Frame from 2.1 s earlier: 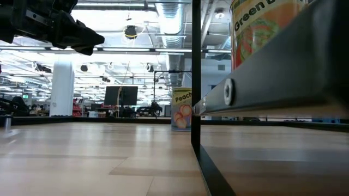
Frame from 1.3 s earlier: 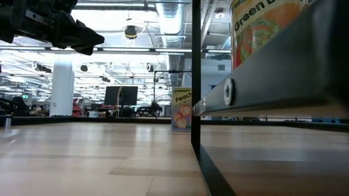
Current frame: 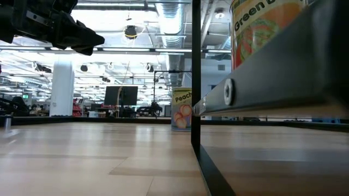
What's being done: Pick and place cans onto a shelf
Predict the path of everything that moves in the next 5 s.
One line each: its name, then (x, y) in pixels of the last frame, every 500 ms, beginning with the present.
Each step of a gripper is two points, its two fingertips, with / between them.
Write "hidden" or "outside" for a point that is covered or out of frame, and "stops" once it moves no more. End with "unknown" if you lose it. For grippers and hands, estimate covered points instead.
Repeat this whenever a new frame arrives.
peaches can: (183, 109) (183, 109) (183, 109) (183, 109) (183, 109) (183, 109) (181, 109) (191, 98) (200, 90) hidden hidden
left gripper: (104, 40)/(91, 54) (104, 40)/(91, 54) (103, 44)/(90, 57) (102, 49)/(89, 59) (102, 49)/(88, 61) (102, 50)/(88, 60) (105, 52)/(89, 59) (108, 51)/(90, 57) (109, 49)/(91, 55) stops
right gripper: outside outside outside outside (198, 10)/(203, 12) (187, 62)/(191, 64) (180, 89)/(183, 89) (189, 79)/(192, 79) (197, 70)/(201, 70) outside outside

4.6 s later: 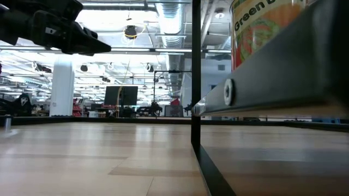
left gripper: (111, 48)/(93, 55) (111, 49)/(93, 56) (111, 50)/(94, 56) (111, 50)/(94, 56) (111, 50)/(94, 56) (111, 50)/(94, 56) (111, 50)/(94, 56) (111, 50)/(94, 56) (109, 48)/(93, 55) (100, 40)/(86, 50) (88, 24)/(74, 40)

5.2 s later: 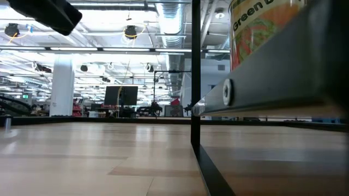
green beans can: hidden hidden hidden hidden hidden (99, 88) (126, 98) (146, 106) stops
left gripper: (82, 16)/(68, 35) outside outside outside outside (87, 58)/(92, 59) (116, 70)/(120, 71) (142, 79)/(144, 80) (146, 81)/(148, 81) stops

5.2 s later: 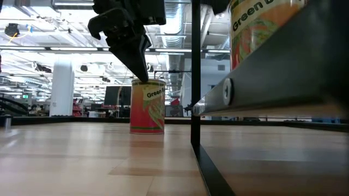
green beans can: (147, 107) (148, 106) (148, 106) (148, 106) (141, 105) (134, 105) (150, 106) (155, 107) (157, 106) (170, 80) (187, 1)
left gripper: (145, 82)/(147, 82) (146, 80)/(149, 79) (135, 61)/(127, 67) (115, 30)/(90, 47) (110, 32)/(86, 50) (105, 35)/(81, 53) (107, 38)/(81, 53) (108, 40)/(80, 54) (108, 41)/(80, 54) (108, 42)/(81, 53) (108, 44)/(81, 52)
right gripper: (198, 2)/(203, 3) (178, 42)/(181, 44) (165, 60)/(168, 63) (156, 63)/(160, 66) (145, 68)/(149, 72) (133, 73)/(139, 77) (150, 59)/(154, 62) (156, 72)/(157, 72) (158, 83)/(157, 81) (165, 76)/(165, 75) outside

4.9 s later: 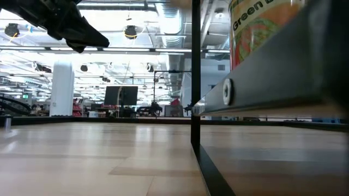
green beans can: (187, 1) hidden hidden (294, 4) (295, 14) (295, 18) (291, 22) (289, 24) stops
green beans can: (268, 38) (268, 38) (268, 38) (268, 38) (264, 42) (263, 44) stops
left gripper: (109, 44)/(81, 52) (108, 45)/(80, 53) (108, 47)/(80, 53) (107, 47)/(79, 54) (106, 49)/(79, 54) (106, 49)/(79, 54) (106, 49)/(79, 54) (107, 48)/(79, 54) (108, 46)/(80, 53) (114, 33)/(88, 48) (118, 43)/(95, 62)

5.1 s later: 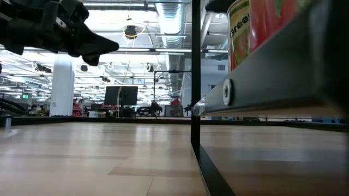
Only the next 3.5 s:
left gripper: (119, 46)/(96, 65) (116, 46)/(93, 63) (109, 46)/(86, 64) (102, 46)/(79, 65) (95, 47)/(71, 66) stops

